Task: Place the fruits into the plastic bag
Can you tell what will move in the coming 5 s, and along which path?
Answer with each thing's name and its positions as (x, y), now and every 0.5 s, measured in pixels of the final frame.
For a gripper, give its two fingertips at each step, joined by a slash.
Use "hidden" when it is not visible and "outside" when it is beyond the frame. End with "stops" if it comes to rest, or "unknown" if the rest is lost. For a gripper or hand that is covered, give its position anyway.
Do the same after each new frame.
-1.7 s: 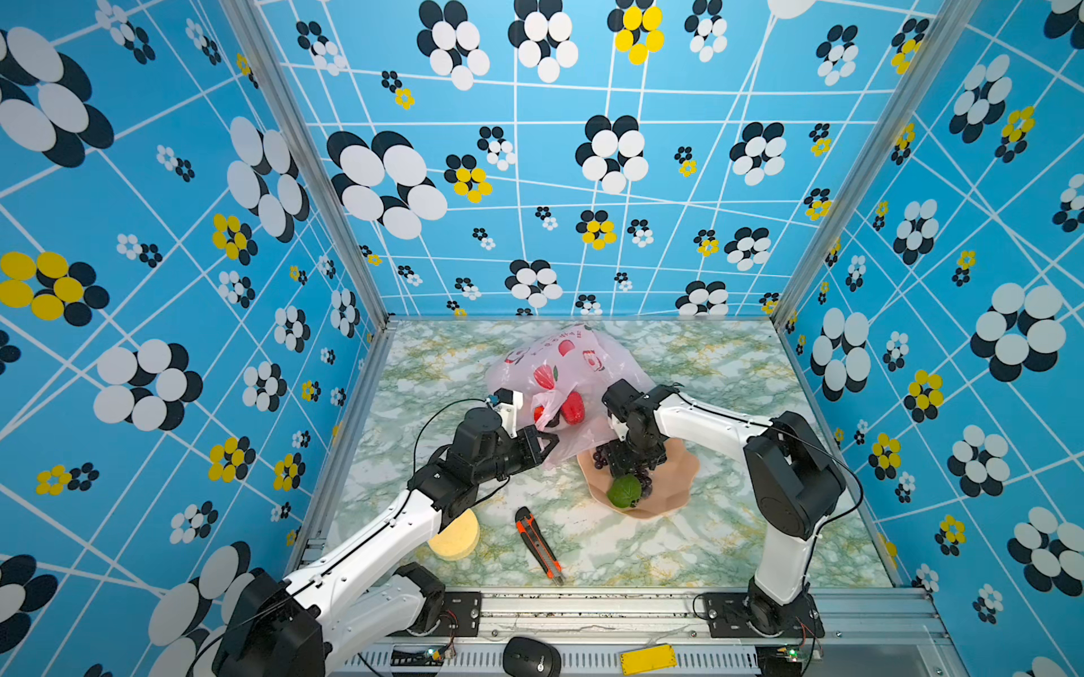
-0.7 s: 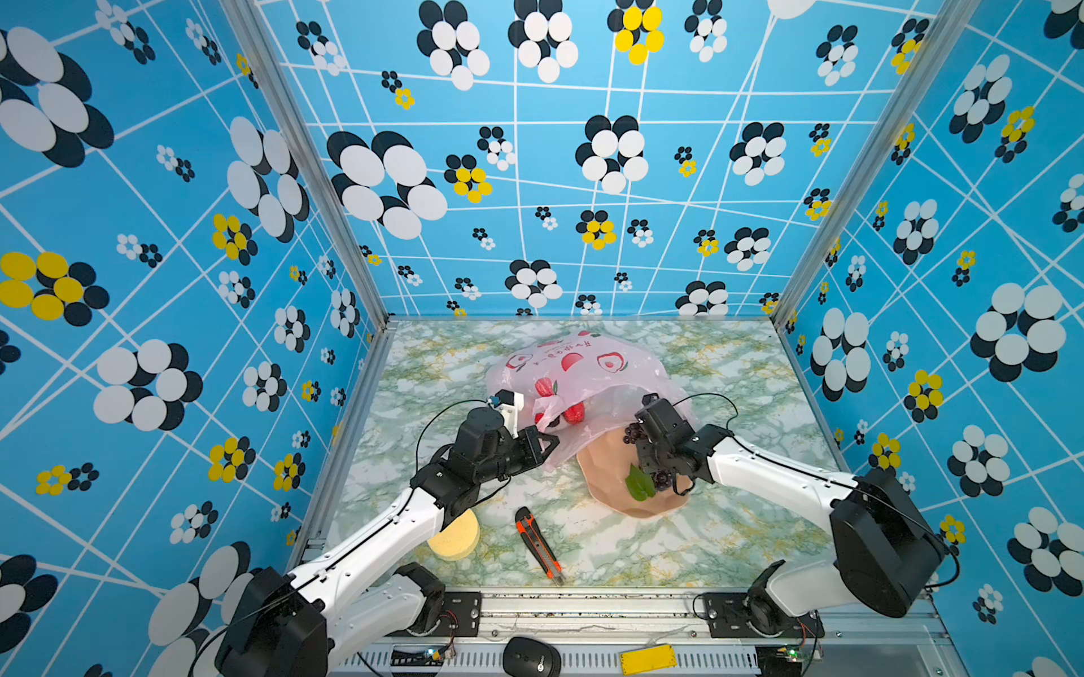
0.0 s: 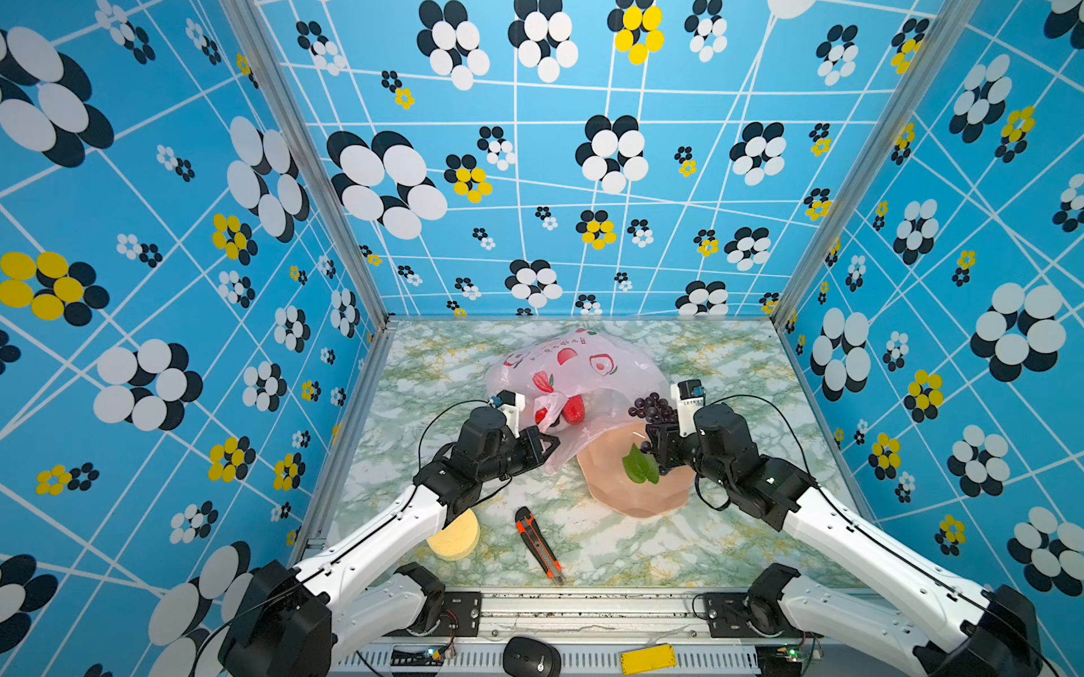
dark grape bunch with green leaf: (650, 432) (604, 428) (578, 430) (580, 406) (583, 379) (588, 387) (592, 393) stops
robot's left gripper: (558, 440)/(558, 440) (558, 437)/(558, 437) (553, 431)/(553, 431) (567, 442)/(567, 442) (567, 442)/(567, 442) (561, 440)/(561, 440) (562, 441)/(562, 441) (562, 441)/(562, 441) (562, 440)/(562, 440) (561, 439)/(561, 439) (536, 427)/(536, 427)
robot's right gripper: (647, 428)/(662, 425) (585, 407)/(598, 408) (571, 435)/(583, 438) (569, 396)/(580, 404) (569, 356)/(588, 375) (570, 361)/(598, 381) (582, 406)/(608, 409) (642, 398)/(679, 393) (654, 412)/(690, 417) (662, 405)/(688, 406) (673, 366)/(674, 367)

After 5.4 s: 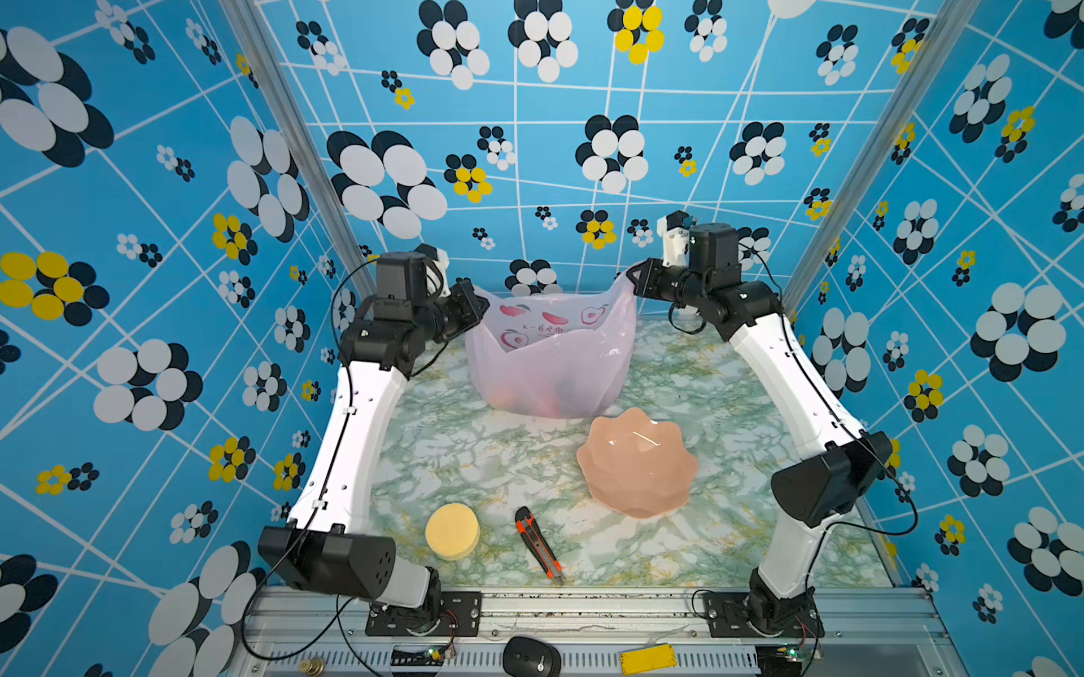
pink plastic bag: (552, 352) (567, 298) (556, 325) (557, 320) (561, 320) (563, 327) (572, 320) (575, 318) (593, 306) (572, 326) (589, 333)
robot's left gripper: (488, 302)/(488, 302) (498, 245)/(498, 245) (524, 244)/(524, 244) (500, 249)/(500, 249) (515, 248)/(515, 248) (515, 265)/(515, 265) (524, 270)/(524, 270) (523, 252)/(523, 252) (537, 256)/(537, 256) (551, 291)/(551, 291) (548, 286)/(548, 286)
robot's right gripper: (628, 272)/(629, 272) (632, 202)/(632, 202) (609, 214)/(610, 215) (625, 213)/(626, 213) (599, 215)/(600, 215) (606, 232)/(606, 232) (608, 228)/(608, 228) (630, 207)/(630, 207) (643, 209)/(644, 209) (637, 257)/(637, 257) (650, 239)/(651, 240)

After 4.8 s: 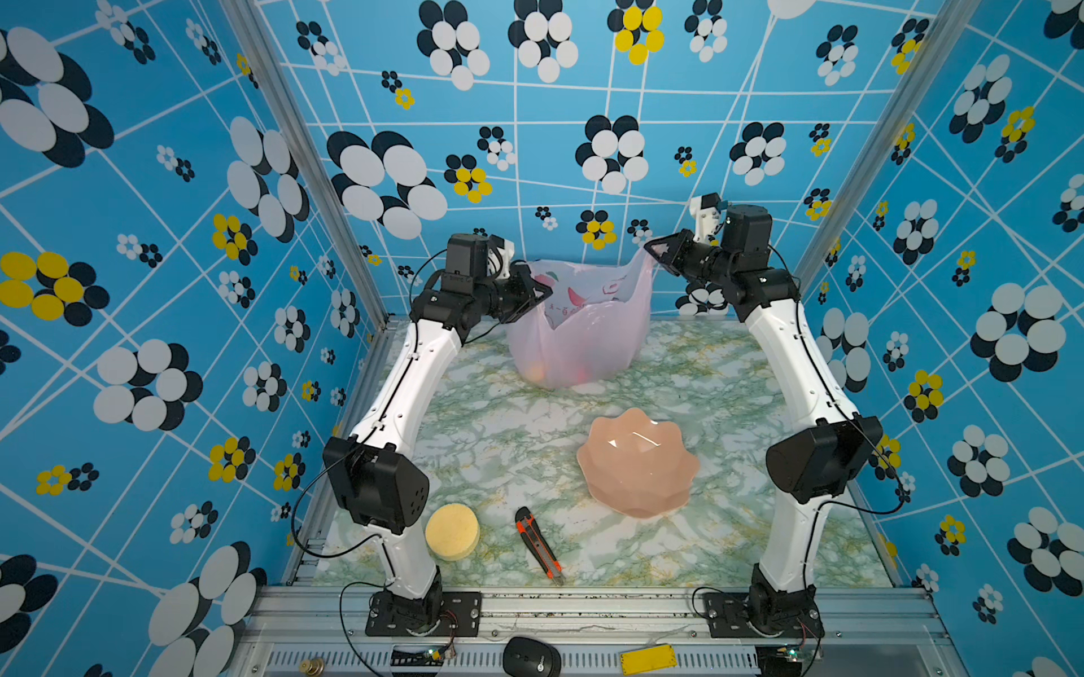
pink plastic bag: (581, 323) (601, 349) (605, 349) (609, 357) stops
robot's left gripper: (549, 289)/(549, 289) (547, 293)/(549, 291) (534, 302)/(561, 280) (513, 305)/(545, 286) (470, 342)/(507, 330) (437, 381)/(476, 371) (407, 412)/(451, 402) (400, 422)/(445, 409) stops
robot's right gripper: (646, 245)/(647, 245) (646, 245)/(651, 250) (643, 237)/(666, 255) (677, 266)/(710, 287) (713, 341)/(754, 352) (728, 370)/(774, 377) (712, 385)/(760, 387) (717, 401)/(763, 406) (713, 403)/(757, 409) stops

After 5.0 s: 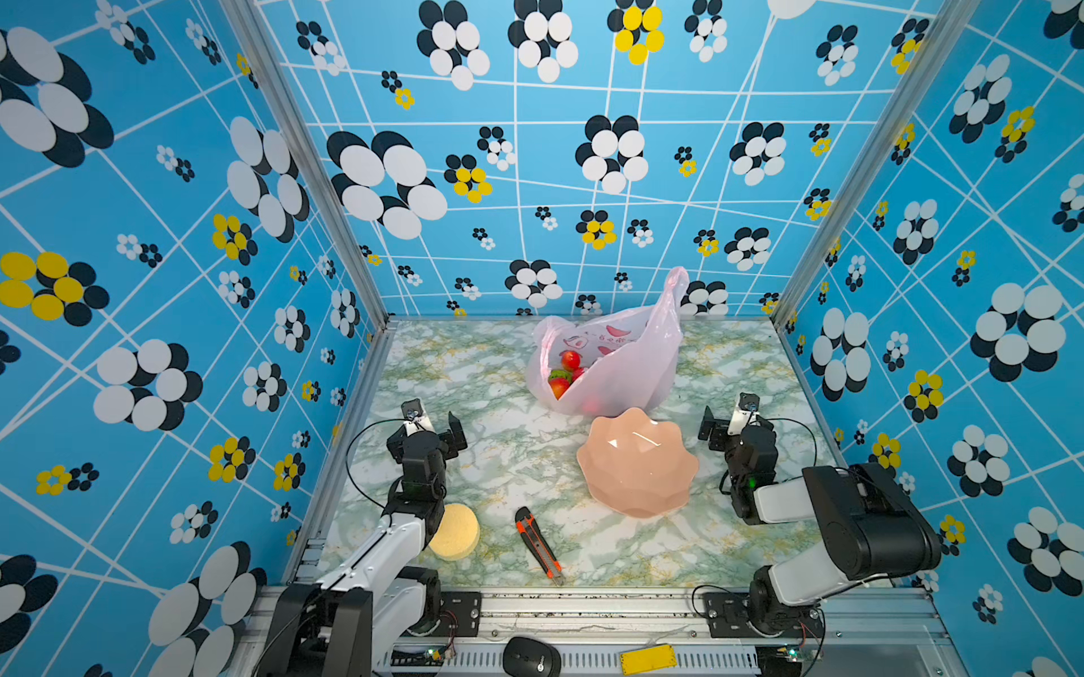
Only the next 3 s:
robot's left gripper: (405, 424)/(449, 413) (413, 414)/(455, 408) (422, 412)/(464, 408) (426, 410)/(467, 408) stops

